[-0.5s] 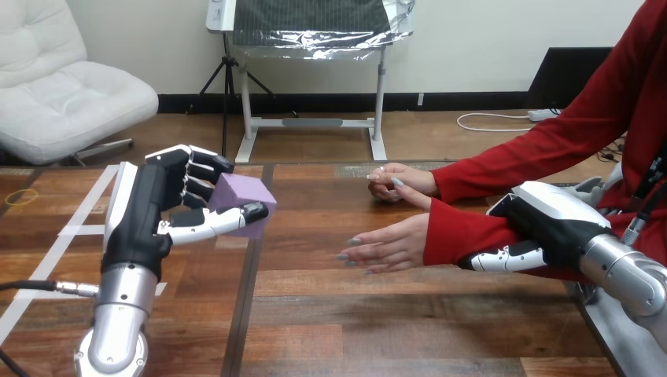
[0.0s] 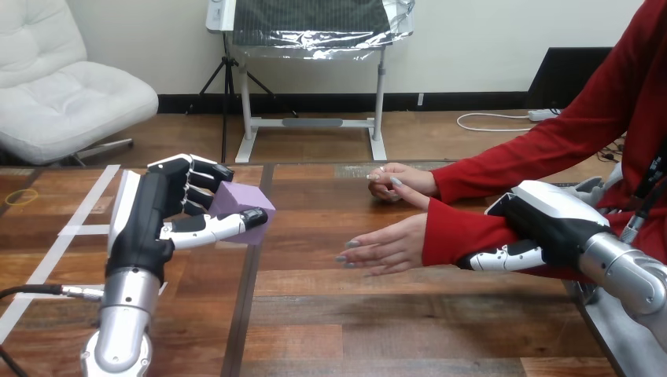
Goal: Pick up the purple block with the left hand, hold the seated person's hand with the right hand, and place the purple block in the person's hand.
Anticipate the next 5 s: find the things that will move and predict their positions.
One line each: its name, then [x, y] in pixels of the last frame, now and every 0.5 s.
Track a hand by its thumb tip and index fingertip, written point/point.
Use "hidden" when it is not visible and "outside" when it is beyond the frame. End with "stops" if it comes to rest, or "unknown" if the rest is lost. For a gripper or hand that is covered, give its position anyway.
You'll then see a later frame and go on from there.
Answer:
purple block: [241, 212] [254, 209] [267, 206] [280, 202] [296, 192] [312, 183] [327, 181] [343, 184] [351, 186] stops
left robot hand: [266, 216]/[232, 174] [278, 210]/[245, 172] [289, 205]/[258, 170] [301, 200]/[271, 168] [316, 190]/[286, 159] [332, 180]/[301, 149] [347, 178]/[316, 147] [362, 180]/[331, 150] [370, 182]/[340, 152] stops
right robot hand: [459, 263]/[487, 215] [456, 262]/[484, 213] [454, 261]/[482, 212] [452, 259]/[479, 210] [448, 253]/[476, 205] [445, 247]/[472, 199] [441, 244]/[470, 196] [439, 243]/[467, 194] [434, 240]/[463, 191] [429, 235]/[458, 188] [423, 233]/[453, 186]
human hand on the left: [391, 178]/[346, 245] [388, 177]/[344, 245] [386, 177]/[342, 246] [384, 176]/[340, 247] [380, 170]/[334, 244] [377, 163]/[328, 242] [375, 161]/[328, 235] [374, 162]/[331, 226] [371, 161]/[339, 218] [362, 162]/[344, 215] [354, 164]/[343, 216]

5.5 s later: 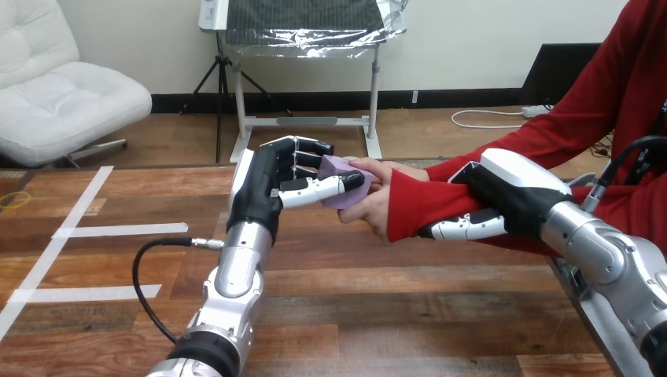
purple block: [344, 183] [339, 182] [336, 181] [336, 182] [337, 188] [336, 197] [339, 207] [350, 229] [365, 236] [373, 239] [374, 237]
left robot hand: [364, 178]/[332, 149] [359, 177]/[328, 148] [356, 176]/[324, 147] [354, 175]/[326, 148] [350, 165]/[330, 144] [340, 144]/[327, 126] [326, 125]/[320, 112] [301, 136]/[303, 123] [289, 146]/[299, 132] [276, 156]/[294, 140] [266, 172]/[290, 153]
right robot hand: [419, 232]/[448, 184] [413, 232]/[442, 184] [409, 231]/[438, 183] [407, 231]/[436, 184] [401, 229]/[427, 184] [391, 223]/[407, 184] [384, 221]/[390, 185] [388, 237]/[385, 201] [403, 234]/[405, 191] [421, 215]/[428, 165] [441, 188]/[442, 124]
human hand on the left: [348, 161]/[339, 215] [344, 161]/[333, 214] [340, 160]/[330, 213] [338, 160]/[329, 214] [337, 166]/[330, 220] [336, 176]/[332, 230] [337, 187]/[336, 241] [352, 208]/[348, 261] [370, 217]/[359, 268] [381, 222]/[365, 271] [383, 221]/[365, 268]

